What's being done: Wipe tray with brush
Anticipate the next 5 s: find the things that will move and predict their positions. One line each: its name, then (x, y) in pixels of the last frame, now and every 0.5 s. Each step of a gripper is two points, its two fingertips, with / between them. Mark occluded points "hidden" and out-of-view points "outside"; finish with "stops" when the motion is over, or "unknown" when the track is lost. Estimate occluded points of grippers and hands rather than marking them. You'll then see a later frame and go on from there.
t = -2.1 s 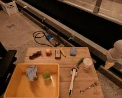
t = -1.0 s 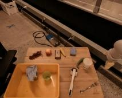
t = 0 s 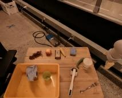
robot's right gripper: (106, 67)/(104, 54) (104, 68)/(98, 54) (95, 73)/(84, 61) (93, 76)/(80, 65) (88, 77)/(74, 69) (76, 82)/(62, 77) (75, 81)/(61, 77) (75, 80)/(61, 76) (78, 81)/(65, 76) (77, 81)/(65, 77) (75, 82)/(66, 79)

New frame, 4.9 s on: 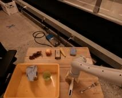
white dish brush: (73, 81) (73, 81) (71, 80) (72, 72) (68, 62) (58, 60) (52, 62) (51, 63) (47, 67) (44, 70) (41, 74)
robot's right gripper: (75, 82)/(66, 78) (72, 81)/(70, 80) (71, 79)/(70, 78) (72, 72)/(71, 72) (70, 61)/(69, 61) (58, 59)/(57, 59) (52, 61)/(51, 61) (51, 61)/(50, 61) (41, 64)/(40, 64) (36, 71)/(35, 71) (43, 75)/(42, 75)

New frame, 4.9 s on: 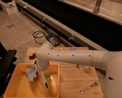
white dish brush: (41, 74) (41, 74) (40, 75) (37, 80) (33, 85) (32, 87) (32, 91) (34, 85) (27, 85) (30, 87) (31, 89)
robot's right gripper: (42, 74)/(41, 75) (43, 74)/(42, 75) (42, 76)/(41, 77) (38, 81)/(37, 82) (34, 88)/(34, 89) (33, 89)/(33, 90) (34, 93)/(33, 94) (36, 87)/(35, 88) (29, 86)/(28, 87) (29, 90)/(28, 91) (36, 88)/(35, 89)

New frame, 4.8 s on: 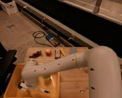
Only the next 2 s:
white dish brush: (32, 89) (29, 89) (26, 89) (30, 88) (33, 85)
crumpled grey cloth: hidden hidden (32, 73) (30, 76) (28, 81)
robot's right gripper: (34, 90)/(34, 91) (33, 86)/(33, 87) (26, 89)/(26, 90) (32, 91)/(32, 92) (37, 85)/(36, 86)

